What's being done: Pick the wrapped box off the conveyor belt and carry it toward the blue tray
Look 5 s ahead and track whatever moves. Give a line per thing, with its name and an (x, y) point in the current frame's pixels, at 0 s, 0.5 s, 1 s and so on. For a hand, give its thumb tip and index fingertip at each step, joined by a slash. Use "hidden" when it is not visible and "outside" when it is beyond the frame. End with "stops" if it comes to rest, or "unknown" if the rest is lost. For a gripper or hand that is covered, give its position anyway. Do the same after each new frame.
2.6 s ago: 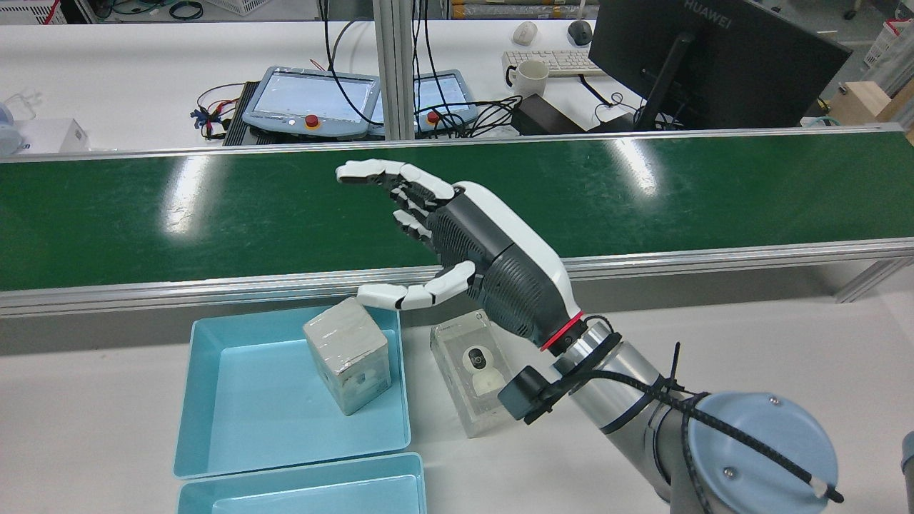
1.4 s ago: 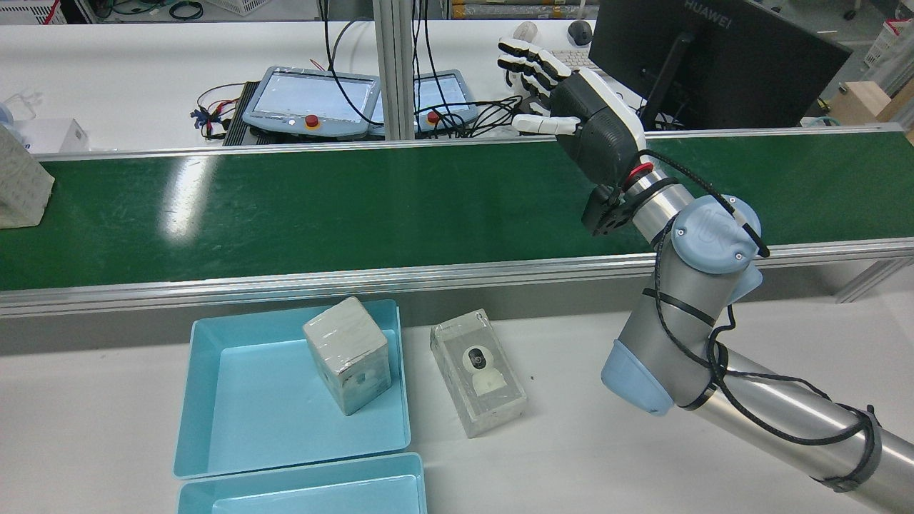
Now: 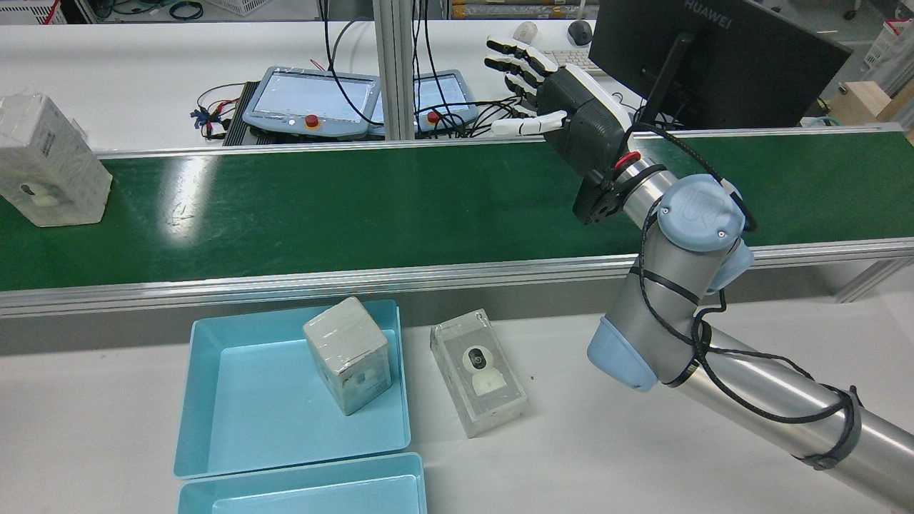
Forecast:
plastic-wrapped white box: (43, 161) (77, 158) (92, 158) (133, 157) (158, 156) (187, 154) (207, 153) (247, 151) (269, 150) (304, 148) (329, 148)
five-fingered robot hand: (493, 127)/(488, 41) (524, 101)/(503, 46) (520, 103)/(507, 37) (549, 84)/(533, 3) (558, 89)/(544, 6) (547, 97)/(535, 17) (552, 97)/(537, 16) (547, 99)/(533, 19) (552, 104)/(532, 24) (542, 120)/(522, 44) (533, 120)/(516, 45)

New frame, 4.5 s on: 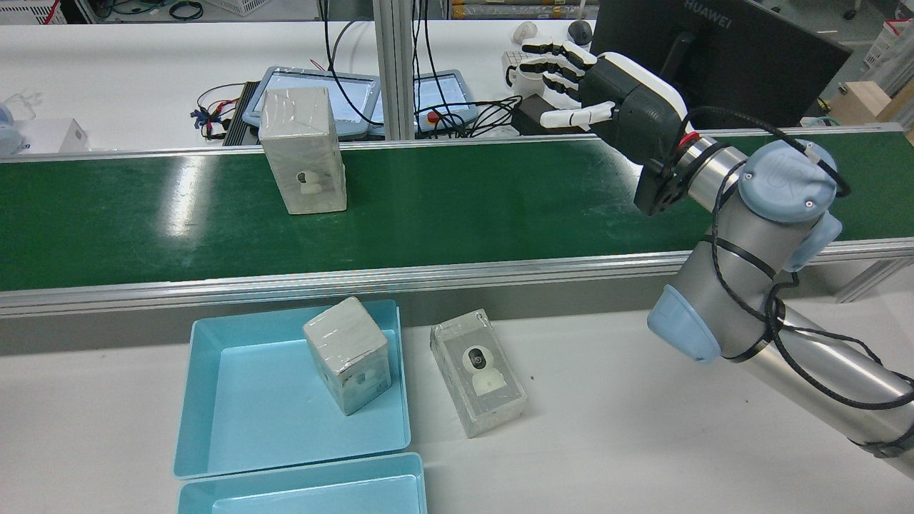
plastic-wrapped white box: (303, 148) (327, 148) (351, 147) (375, 146) (404, 145) (432, 144) (456, 143) (476, 144) (496, 147) (483, 105) (384, 158)
five-fingered robot hand: (543, 120)/(523, 44) (534, 120)/(516, 45) (525, 121)/(510, 47) (517, 124)/(503, 50) (521, 112)/(498, 54) (525, 102)/(492, 58) (510, 123)/(484, 68) (491, 145)/(486, 74) (491, 151)/(492, 84) (486, 98)/(493, 35) (380, 176)/(379, 71)

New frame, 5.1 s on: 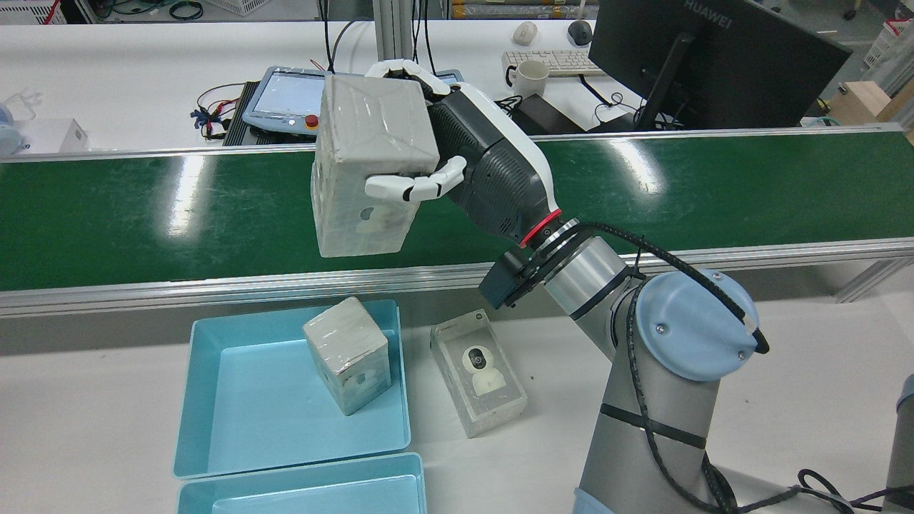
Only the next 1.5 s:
plastic-wrapped white box: (371, 164) (341, 248) (313, 281) (301, 308)
five-fingered robot hand: (367, 186)/(364, 76) (354, 300)/(336, 188) (329, 334)/(308, 221) (321, 361)/(296, 248)

